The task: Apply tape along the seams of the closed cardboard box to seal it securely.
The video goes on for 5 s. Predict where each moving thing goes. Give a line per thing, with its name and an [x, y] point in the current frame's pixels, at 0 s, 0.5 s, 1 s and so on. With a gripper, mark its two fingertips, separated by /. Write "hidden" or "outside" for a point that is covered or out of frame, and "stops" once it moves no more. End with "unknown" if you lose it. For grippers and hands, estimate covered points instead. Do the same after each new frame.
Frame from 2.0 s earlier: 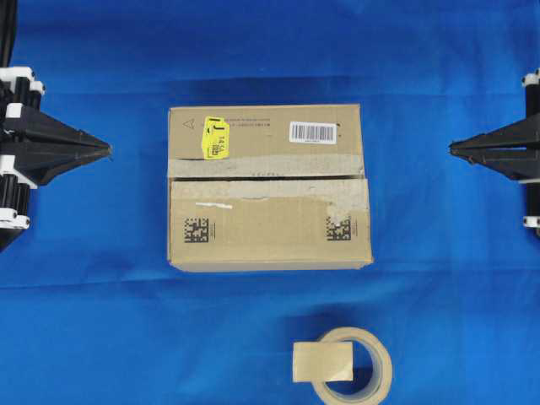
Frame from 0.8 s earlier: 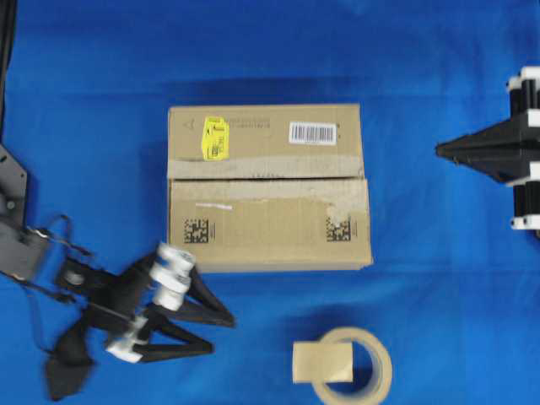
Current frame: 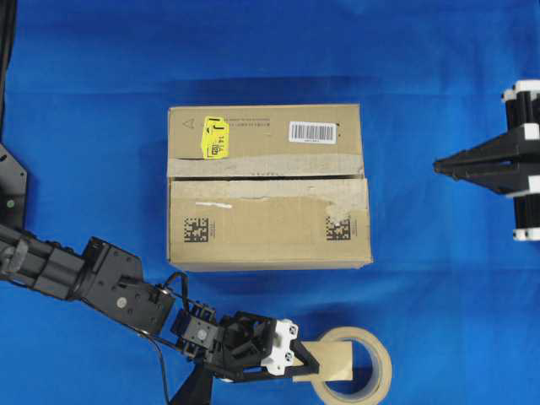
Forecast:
strip of tan tape: [322, 361] [322, 361] [320, 372] [316, 337] [309, 250] [298, 170] [293, 166] [278, 175] stops
robot's left gripper: [320, 376]/[289, 380] [293, 372]/[290, 372] [297, 379]/[294, 379] [305, 352]/[302, 352] [291, 250]/[289, 251] [292, 170]/[290, 172] [281, 169]/[279, 170] [251, 186]/[248, 187] stops
robot's right gripper: [452, 177]/[449, 158] [451, 185]/[448, 166] [449, 187]/[445, 167] [445, 190]/[441, 171] [445, 190]/[441, 171] [445, 189]/[442, 170] [443, 176]/[441, 157] [438, 177]/[435, 158] [407, 178]/[405, 159] [306, 193]/[306, 139] [289, 193]/[291, 145]

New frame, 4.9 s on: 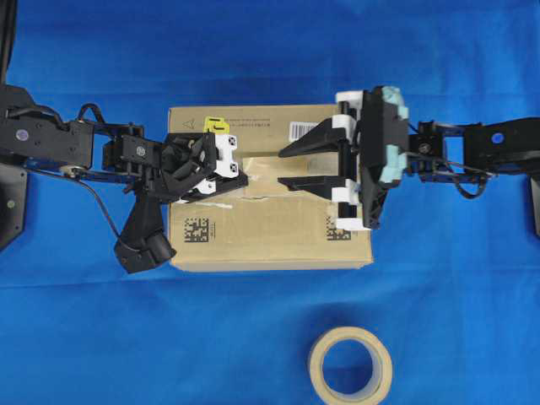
robot's left gripper: [248, 186]/[246, 187] [248, 186]/[246, 187] [251, 185]/[245, 187] [267, 177]/[237, 189] [265, 180]/[232, 191] [269, 166]/[242, 185] [266, 157]/[264, 166] [280, 175]/[280, 179] [279, 171]/[279, 174] [260, 173]/[260, 176] [241, 171]/[241, 174]
robot's right gripper: [290, 191]/[293, 143] [290, 196]/[293, 151] [292, 196]/[295, 152] [292, 196]/[295, 152] [293, 197]/[296, 153] [302, 195]/[305, 150] [312, 155]/[313, 138] [289, 158]/[291, 143] [274, 166]/[276, 151] [288, 178]/[289, 164] [314, 178]/[316, 164]

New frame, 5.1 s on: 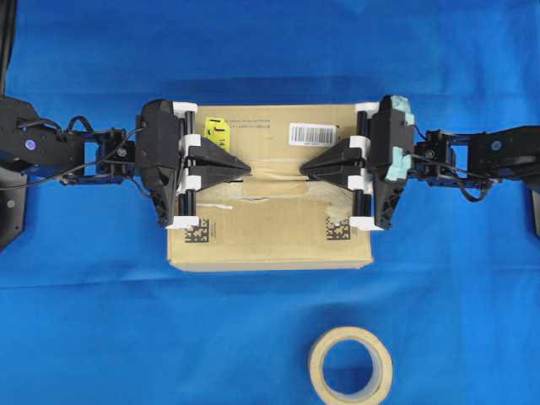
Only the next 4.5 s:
robot's left gripper: [240, 171]/[240, 174] [246, 155]/[246, 158] [272, 191]/[272, 194] [254, 195]/[254, 198] [234, 194]/[234, 197] [221, 191]/[221, 194] [169, 173]/[169, 177] [102, 171]/[102, 175] [92, 181]/[92, 185] [92, 181]/[91, 185]
robot's right gripper: [316, 178]/[318, 164] [311, 163]/[312, 147] [277, 175]/[279, 160] [288, 190]/[290, 176] [311, 205]/[313, 191] [326, 206]/[327, 191] [388, 177]/[388, 160] [446, 187]/[444, 170] [450, 196]/[448, 180] [449, 197]/[447, 181]

